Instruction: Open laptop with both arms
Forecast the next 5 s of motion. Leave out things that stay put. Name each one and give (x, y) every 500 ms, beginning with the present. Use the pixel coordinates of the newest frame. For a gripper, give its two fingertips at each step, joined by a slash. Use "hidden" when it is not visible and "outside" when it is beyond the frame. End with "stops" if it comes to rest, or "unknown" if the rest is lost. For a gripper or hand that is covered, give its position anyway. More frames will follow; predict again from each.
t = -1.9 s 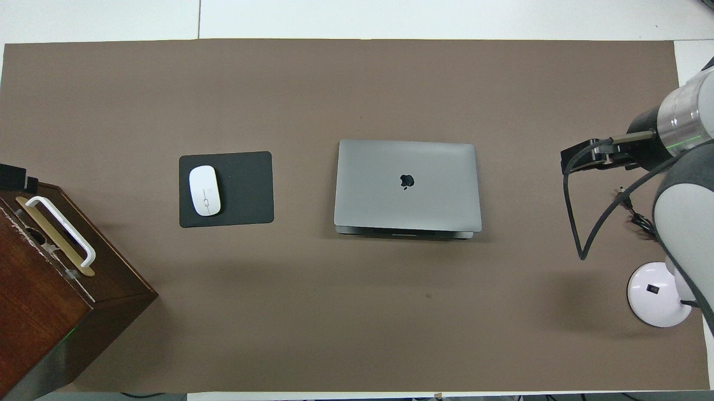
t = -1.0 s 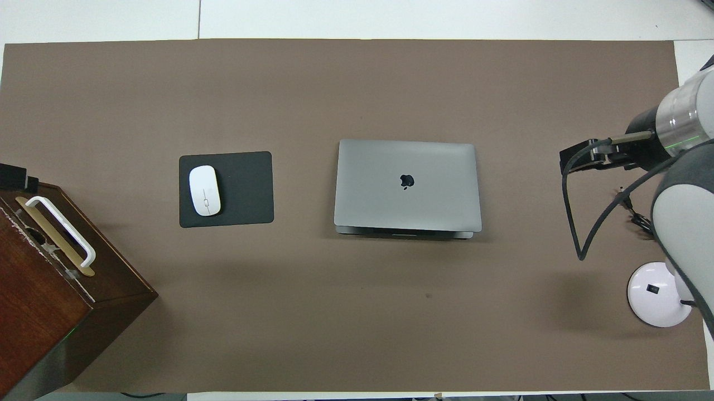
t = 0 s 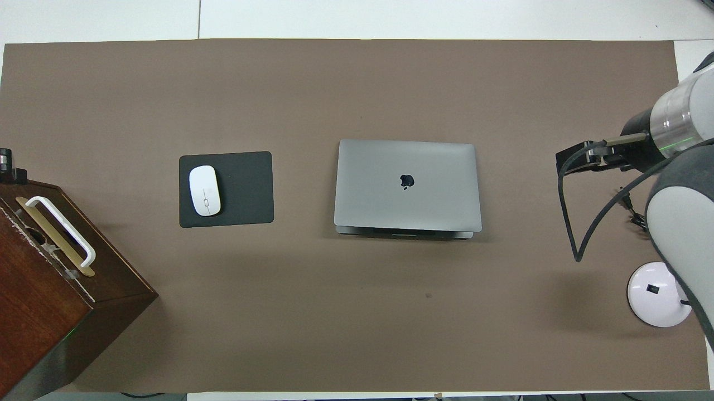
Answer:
robot's left gripper: (18, 177)/(17, 177) (43, 174)/(42, 174) (149, 175)/(149, 175) (217, 208)/(216, 208) (262, 215)/(261, 215) (294, 215)/(294, 215) (316, 223)/(316, 223) (320, 221)/(320, 221) (330, 210)/(330, 210) stops
robot's right gripper: (620, 164)/(562, 169) (609, 166)/(553, 171) (605, 167)/(549, 172) (592, 175)/(537, 181) (574, 188)/(521, 195) (563, 197)/(511, 206) (553, 204)/(502, 214) stops

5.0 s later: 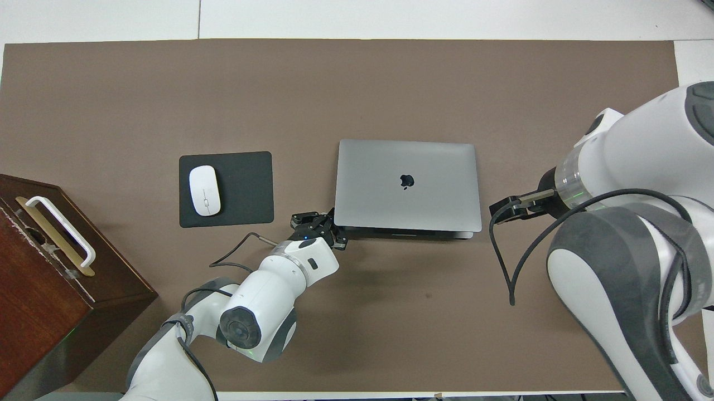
robot's right gripper: (550, 207)/(499, 217) (544, 208)/(494, 219) (544, 208)/(494, 219) (544, 208)/(494, 219) (544, 208)/(494, 219) (540, 210)/(490, 221) (507, 226)/(460, 242) (459, 237)/(417, 258) (443, 224)/(408, 252) (440, 219)/(408, 248) (437, 209)/(410, 240)

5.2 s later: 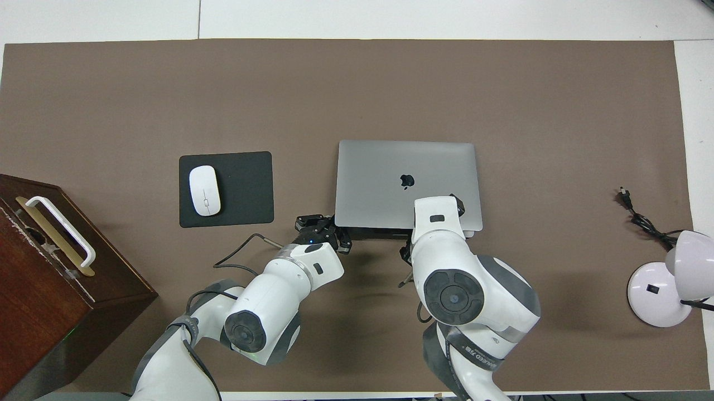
silver laptop: (407, 188) (407, 188) (408, 188) (409, 188) (409, 188) (407, 187) (409, 174) (409, 166) stops
robot's right gripper: (441, 204)/(414, 234) (439, 200)/(411, 231) (435, 194)/(408, 225) (436, 175)/(407, 207) (443, 150)/(412, 183) (464, 111)/(431, 148) (479, 80)/(445, 119) (483, 66)/(448, 104) (483, 66)/(448, 104) (488, 82)/(451, 119) (509, 112)/(467, 147)

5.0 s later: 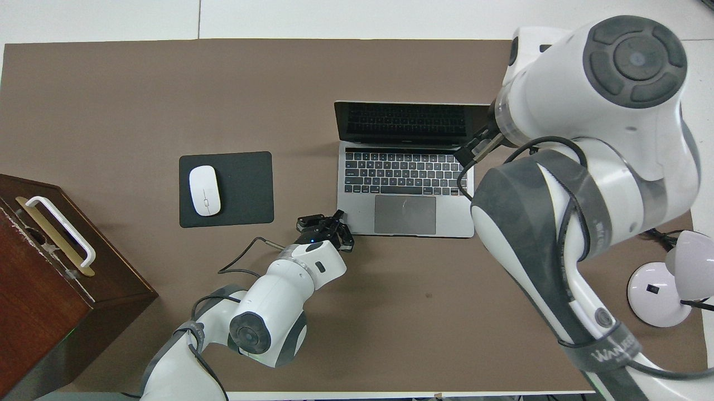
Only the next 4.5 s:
robot's left gripper: (341, 212)/(340, 212) (351, 206)/(350, 206) (340, 200)/(340, 200) (333, 203)/(304, 197) (295, 207)/(253, 200) (188, 211)/(141, 202) (96, 211)/(43, 209) (47, 213)/outside (40, 199)/outside (43, 201)/outside
robot's right gripper: (509, 113)/(467, 148) (544, 154)/(492, 178) (587, 199)/(529, 212) (606, 224)/(546, 233) (597, 196)/(541, 203) (622, 194)/(565, 196) (644, 183)/(586, 182) (652, 177)/(594, 175) stops

